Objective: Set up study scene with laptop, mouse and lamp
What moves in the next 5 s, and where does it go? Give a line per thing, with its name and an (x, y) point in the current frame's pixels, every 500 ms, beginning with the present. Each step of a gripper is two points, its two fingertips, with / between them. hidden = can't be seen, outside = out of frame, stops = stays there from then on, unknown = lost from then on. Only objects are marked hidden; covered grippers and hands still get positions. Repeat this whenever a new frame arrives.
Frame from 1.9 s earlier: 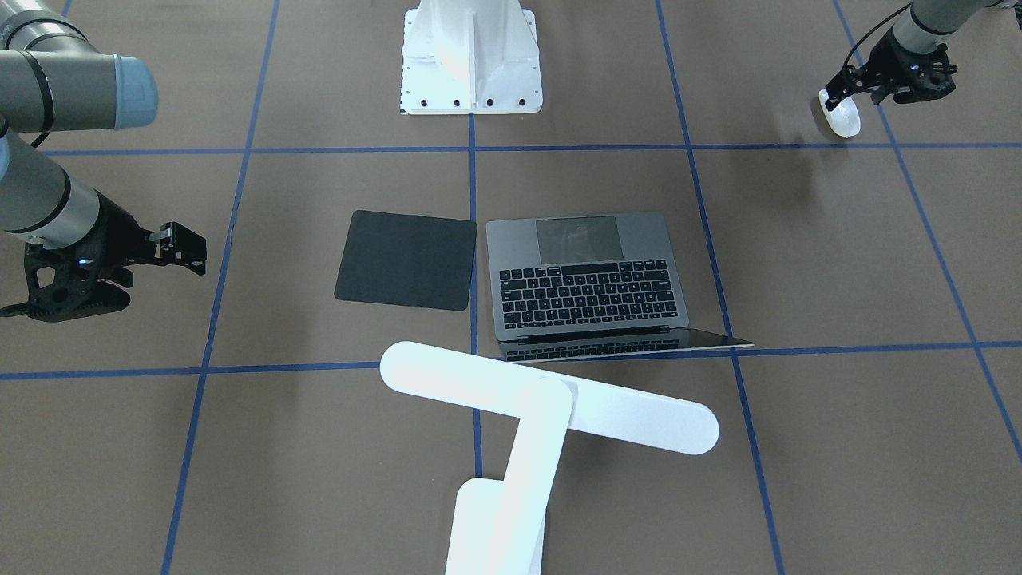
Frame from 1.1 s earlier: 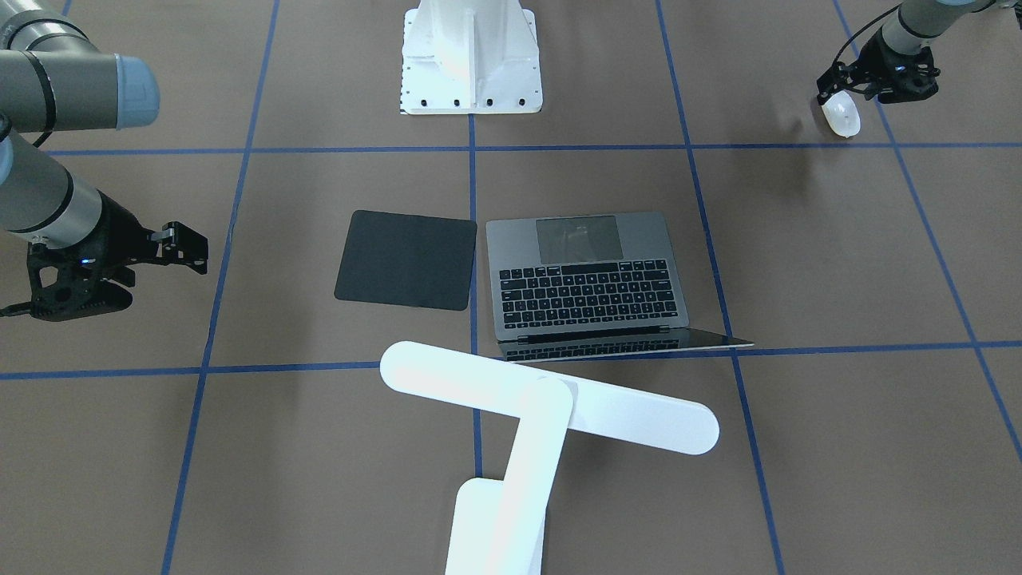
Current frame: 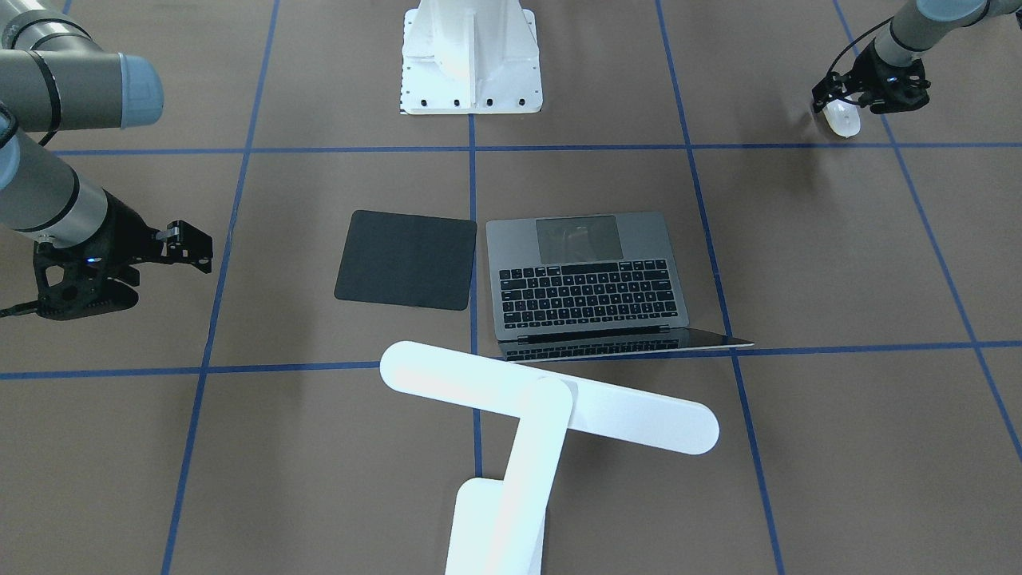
white computer mouse: (840, 113) (833, 109) (825, 105) (764, 115) (678, 141) (575, 180) (472, 218) (417, 247) (405, 253) stops
robot's left gripper: (858, 105)/(815, 109) (848, 106)/(819, 109) (834, 99)/(808, 99) (777, 102)/(752, 102) (682, 125)/(654, 128) (567, 148)/(534, 154) (476, 198)/(441, 205) (423, 242)/(387, 248) (423, 248)/(388, 253) (424, 243)/(390, 248) (426, 238)/(392, 243)
robot's right gripper: (206, 267)/(140, 279) (207, 266)/(141, 278) (207, 265)/(141, 277) (207, 262)/(141, 275) (206, 262)/(140, 275) (194, 266)/(127, 278) (182, 268)/(115, 278) stops

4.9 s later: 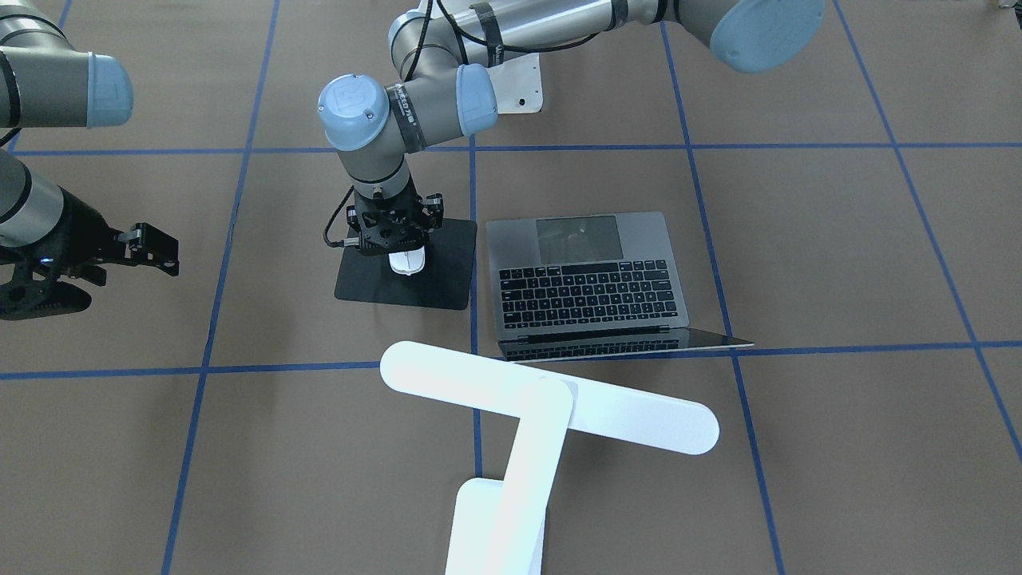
robot's left gripper: (426, 239)/(392, 243) (431, 233)/(379, 240) (457, 223)/(400, 231) (605, 178)/(548, 182) (769, 198)/(708, 202) (991, 224)/(923, 223) outside outside outside outside outside
robot's right gripper: (174, 269)/(107, 279) (175, 269)/(108, 278) (157, 269)/(89, 277) (58, 257)/outside outside outside outside outside outside outside outside

